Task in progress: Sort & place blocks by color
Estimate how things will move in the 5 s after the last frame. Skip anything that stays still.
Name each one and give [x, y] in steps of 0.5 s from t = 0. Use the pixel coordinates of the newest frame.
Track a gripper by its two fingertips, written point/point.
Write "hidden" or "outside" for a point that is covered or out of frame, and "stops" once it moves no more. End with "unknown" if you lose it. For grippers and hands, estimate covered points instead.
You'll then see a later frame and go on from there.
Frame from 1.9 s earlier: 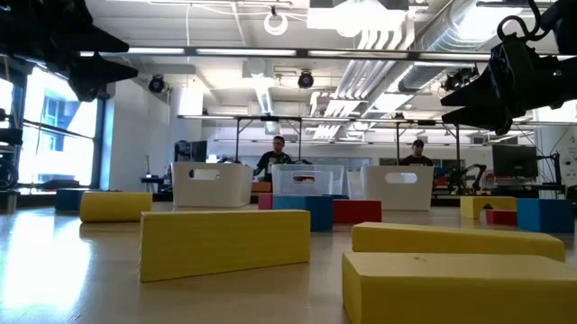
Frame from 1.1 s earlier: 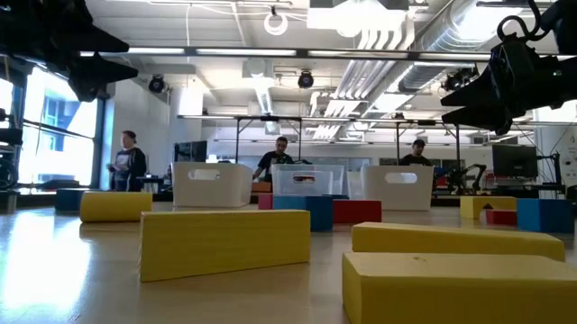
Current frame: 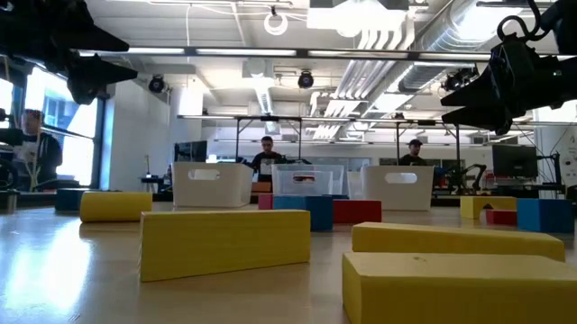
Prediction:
flat red plank: hidden hidden hidden hidden hidden hidden hidden hidden [106, 201] [154, 168] [205, 143]
robot's left gripper: [138, 74]/[130, 51] [140, 66]/[133, 43] [156, 42]/[144, 28] [164, 56]/[148, 49] [158, 105]/[134, 104] [140, 161]/[109, 163] [124, 196]/[90, 202] [114, 213]/[84, 220] [109, 211]/[95, 214] [164, 166]/[157, 168] [217, 140]/[221, 141]

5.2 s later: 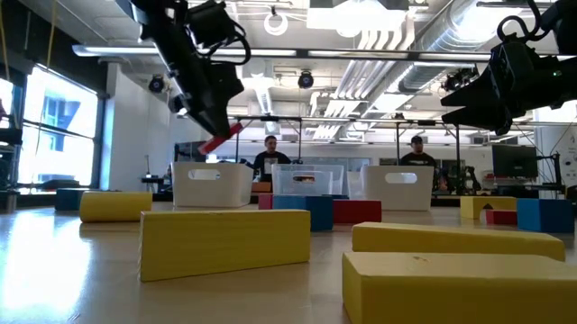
robot's left gripper: [222, 137]/[228, 137] [217, 147]/[224, 146] [219, 157]/[226, 156] [221, 155]/[234, 153] [219, 133]/[231, 129] [205, 125]/[216, 120] [202, 125]/[211, 119] stops
robot's right gripper: [441, 104]/[442, 119] [439, 100]/[443, 120] [437, 95]/[443, 118] [437, 69]/[439, 96] [445, 30]/[441, 60] [429, 18]/[427, 43] [379, 64]/[384, 85] [351, 101]/[358, 116] [333, 162]/[344, 168] [327, 200]/[338, 200] [332, 212]/[339, 212]

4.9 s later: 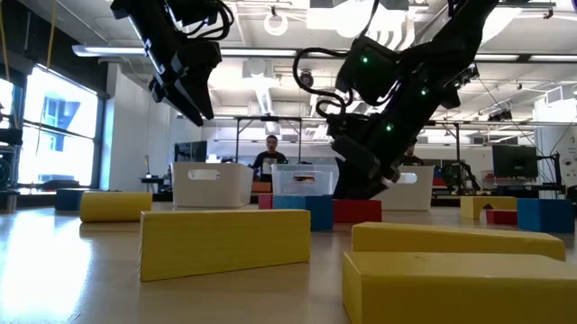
small blue block: [335, 204] [335, 175] [335, 146] [363, 137] [382, 147] [383, 158] hidden hidden hidden hidden hidden
robot's left gripper: [202, 125]/[211, 120] [202, 125]/[211, 120] [202, 125]/[211, 119] [202, 125]/[212, 119] [203, 125]/[212, 118] [203, 125]/[213, 118] [203, 125]/[213, 118] [205, 122]/[215, 113] [238, 95]/[248, 80] [257, 56]/[265, 36] [252, 69]/[264, 53]
robot's right gripper: [331, 212]/[340, 211] [331, 204]/[336, 205] [321, 156]/[327, 158] [359, 134]/[366, 134] [379, 155]/[386, 156] [376, 166]/[384, 168] [370, 162]/[386, 165] [364, 133]/[379, 140] [353, 94]/[365, 107] [354, 66]/[365, 81] [363, 82]/[377, 93]

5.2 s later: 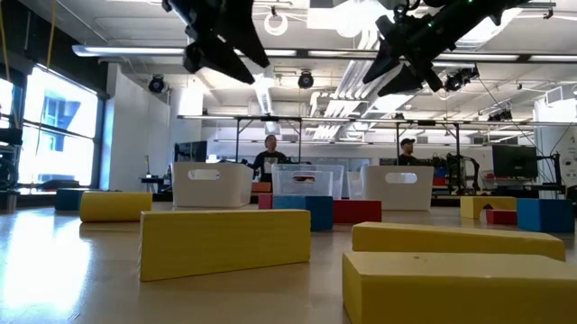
red rectangular block: [279, 203] [279, 203] [279, 203] [279, 203] [280, 203] [283, 203] [281, 197] [266, 156] [230, 135] [214, 136] [217, 150]
robot's left gripper: [256, 84]/[268, 70] [274, 122]/[290, 114] [280, 167]/[297, 165] [275, 187]/[293, 188] [276, 192]/[294, 193] [277, 217]/[295, 220] [283, 213]/[290, 215] [266, 154]/[272, 154] [228, 125]/[234, 126] [208, 143]/[215, 144] [214, 156]/[222, 157]
robot's right gripper: [364, 82]/[377, 94] [364, 83]/[378, 95] [367, 87]/[381, 99] [368, 90]/[383, 100] [368, 90]/[383, 100] [369, 91]/[384, 101] [371, 92]/[385, 103] [367, 88]/[380, 101] [368, 65]/[375, 87] [370, 55]/[374, 86] [384, 74]/[386, 108]

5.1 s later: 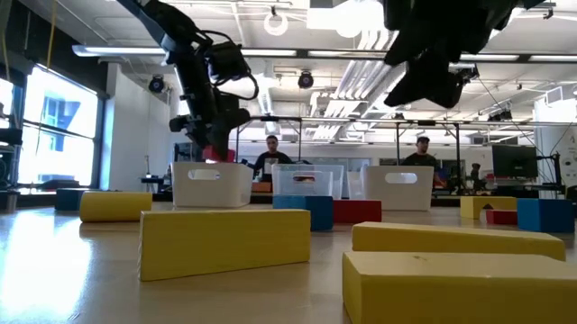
long yellow plank: [457, 244] [457, 244] [457, 244] [457, 244] [457, 244] [457, 244] [451, 241] [397, 204] [330, 148] [305, 117] [305, 116]
robot's left gripper: [215, 160]/[224, 161] [212, 165]/[225, 167] [213, 165]/[226, 167] [213, 165]/[226, 167] [213, 165]/[226, 167] [213, 165]/[226, 167] [213, 166]/[226, 167] [213, 165]/[226, 167] [215, 165]/[225, 167] [219, 145]/[227, 147] [200, 108]/[209, 108]
robot's right gripper: [386, 64]/[386, 101] outside/[379, 35] [398, 33]/[394, 70] [441, 137]/[430, 157] [420, 188]/[414, 196] [434, 247]/[424, 245] [427, 262]/[425, 256] [384, 208]/[385, 208] [314, 143]/[319, 147] [298, 114]/[304, 117] [300, 114]/[307, 115]

